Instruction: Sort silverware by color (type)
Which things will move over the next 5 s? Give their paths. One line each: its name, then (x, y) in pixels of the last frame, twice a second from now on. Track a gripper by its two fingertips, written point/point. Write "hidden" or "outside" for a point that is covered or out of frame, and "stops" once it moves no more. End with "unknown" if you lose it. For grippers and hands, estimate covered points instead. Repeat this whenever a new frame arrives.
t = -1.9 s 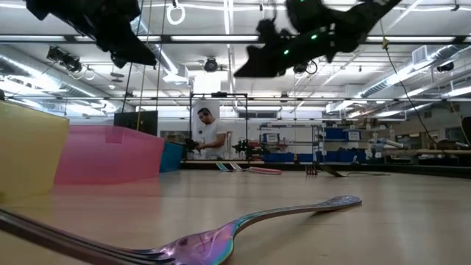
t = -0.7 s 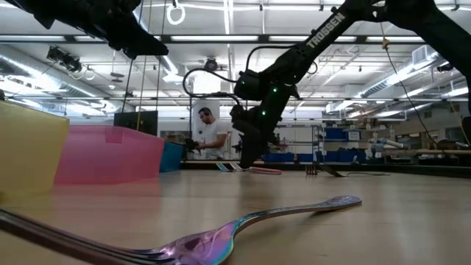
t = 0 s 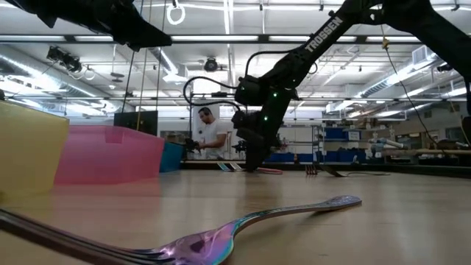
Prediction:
iridescent metal fork: (248, 170) (246, 170) (244, 127) (241, 83) (237, 45) (231, 19) (226, 20) (220, 27) (217, 31) (211, 35) (166, 50)
robot's left gripper: (171, 41)/(170, 39) (171, 42)/(170, 40) (172, 41)/(170, 39) (176, 39)/(175, 37) (201, 37)/(202, 33) (205, 14)/(206, 8) (212, 18)/(213, 13) (214, 18)/(216, 13) (216, 18)/(216, 18) (214, 21)/(214, 21) (189, 40)/(189, 40)
robot's right gripper: (245, 173)/(249, 172) (246, 175)/(247, 174) (246, 168)/(246, 168) (241, 106)/(241, 106) (237, 38)/(237, 37) (228, 14)/(229, 14) (219, 24)/(220, 23) (216, 28)/(217, 28) (216, 31)/(217, 30) (218, 32)/(220, 31) (241, 46)/(243, 43)

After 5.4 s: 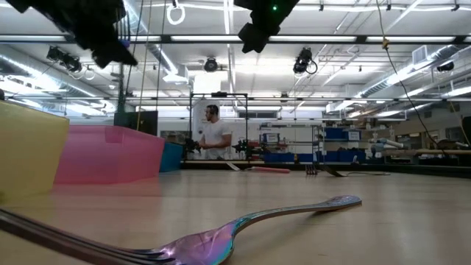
iridescent metal fork: (122, 65) (108, 69) (116, 77) hidden hidden hidden hidden hidden hidden hidden hidden
robot's left gripper: (136, 63)/(136, 63) (122, 71)/(122, 71) (129, 83)/(129, 83) (74, 121)/(74, 121) (74, 131)/(74, 130) (133, 104)/(132, 100) (186, 27)/(184, 22) (189, 15)/(187, 11) (188, 18)/(186, 14) (185, 31)/(183, 26) (180, 33)/(178, 27)
robot's right gripper: (244, 51)/(246, 48) (247, 55)/(249, 52) (252, 64)/(254, 61) (251, 66)/(253, 63) (251, 65)/(253, 63) (250, 72)/(252, 70) (251, 82)/(252, 81) (271, 101)/(274, 101) (324, 106)/(327, 109) (362, 85)/(358, 90) (446, 53)/(435, 60)

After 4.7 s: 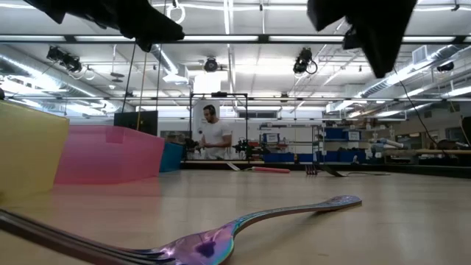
robot's left gripper: (183, 35)/(182, 30) (180, 25)/(177, 18) (182, 16)/(178, 10) stops
robot's right gripper: (391, 72)/(384, 78) outside/(467, 52) outside outside outside outside outside outside outside outside outside

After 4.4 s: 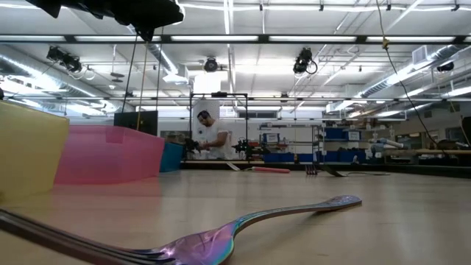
silver metal fork: hidden hidden hidden hidden hidden hidden (458, 182) (383, 130) (304, 93) (266, 68) (257, 67)
robot's left gripper: (182, 16)/(179, 10) (182, 16)/(179, 10) (182, 15)/(179, 8) (184, 8)/(181, 1) (184, 9)/(180, 2) (184, 9)/(180, 2) (183, 13)/(179, 6) (183, 21)/(180, 14) (214, 28)/(213, 19) (235, 48)/(236, 39) (237, 50)/(238, 41)
robot's right gripper: outside outside outside outside outside outside outside (392, 137)/(393, 137) (299, 100)/(300, 100) (260, 65)/(260, 65) (257, 72)/(257, 72)

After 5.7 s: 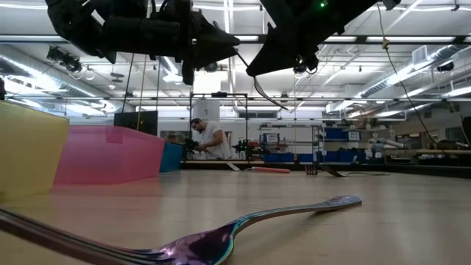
silver metal fork: (251, 70) (251, 73) (229, 68) hidden hidden hidden hidden hidden hidden hidden hidden
robot's left gripper: (237, 50)/(238, 42) (238, 45)/(238, 45) (223, 41)/(223, 41) outside outside outside outside outside outside (156, 25)/(146, 15) (178, 15)/(170, 8)
robot's right gripper: (249, 72)/(249, 73) (248, 73)/(249, 73) (249, 56)/(250, 59) (256, 50)/(258, 53) (259, 63)/(260, 65) (261, 67)/(263, 69) (261, 69)/(263, 71) (263, 72)/(265, 74) (254, 90)/(256, 91) (295, 123)/(297, 124) (424, 129)/(426, 131)

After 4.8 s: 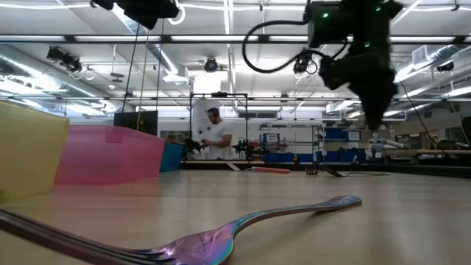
pink-handled fork: hidden hidden hidden hidden hidden hidden hidden (462, 146) (388, 104) (303, 50) (280, 40)
robot's left gripper: (176, 13)/(168, 6) (179, 14)/(171, 8) (184, 4)/outside outside outside (203, 3)/outside (203, 8)/(198, 4) (203, 8)/(198, 4) outside (221, 25)/(223, 18) (249, 37)/(252, 29)
robot's right gripper: (371, 130)/(374, 131) outside outside outside outside outside outside outside (407, 115)/(408, 116) (290, 51)/(291, 52) (282, 54)/(283, 55)

